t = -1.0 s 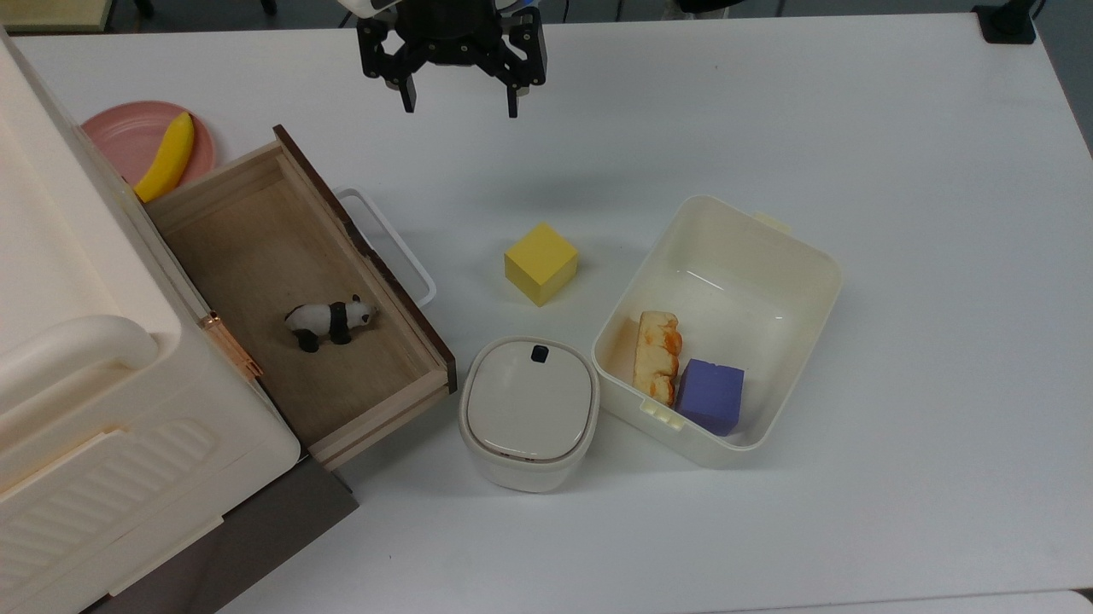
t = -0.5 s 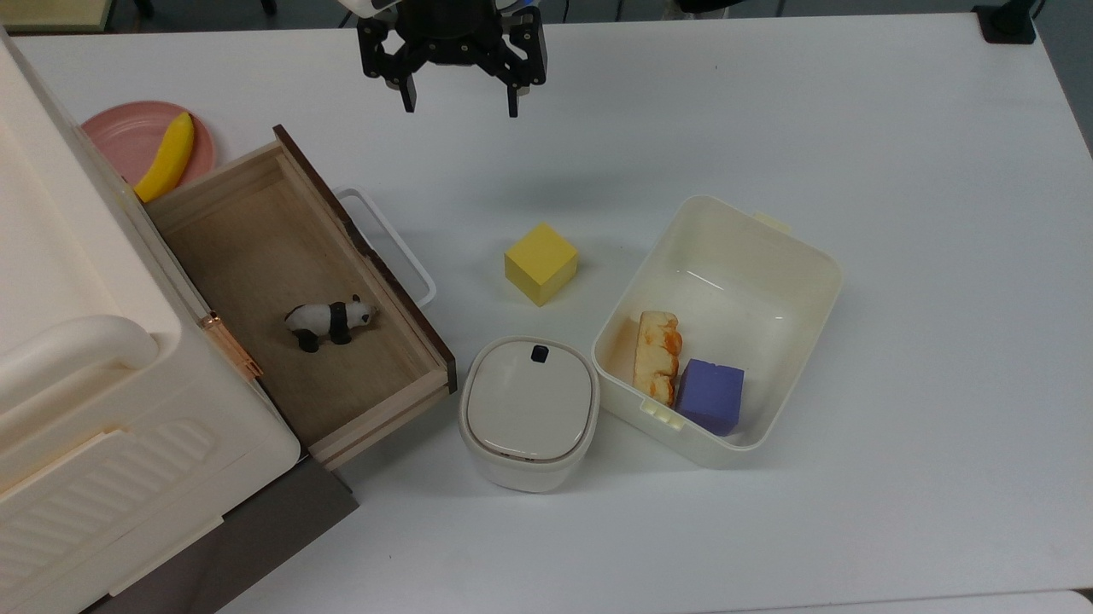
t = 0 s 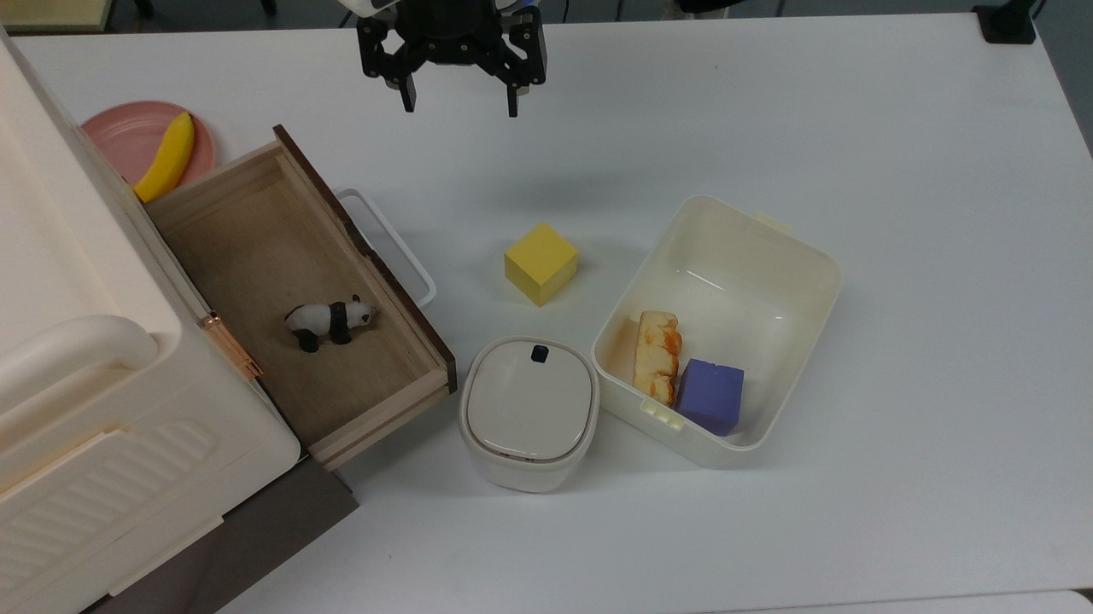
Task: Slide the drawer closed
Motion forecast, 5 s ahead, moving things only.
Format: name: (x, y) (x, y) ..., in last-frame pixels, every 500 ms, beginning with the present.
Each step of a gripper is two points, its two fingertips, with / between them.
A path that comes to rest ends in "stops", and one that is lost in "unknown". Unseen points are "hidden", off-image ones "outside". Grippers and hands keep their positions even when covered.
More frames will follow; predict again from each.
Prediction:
wooden drawer with white handle: (294, 295) (294, 295) (294, 295) (294, 295) (294, 295) (252, 316) (179, 356) (163, 365) stops
toy panda: (328, 321) (328, 321) (328, 321) (328, 321) (328, 321) (295, 338) hidden hidden hidden hidden hidden
gripper: (414, 108)/(509, 113) (444, 115)/(483, 115) (466, 109)/(475, 111) (456, 157)/(459, 159) (435, 214)/(438, 216) (371, 268)/(373, 271) (294, 292)/(296, 296) (275, 304)/(279, 310) (302, 257)/(320, 269) (429, 143)/(494, 148) (418, 131)/(511, 126)

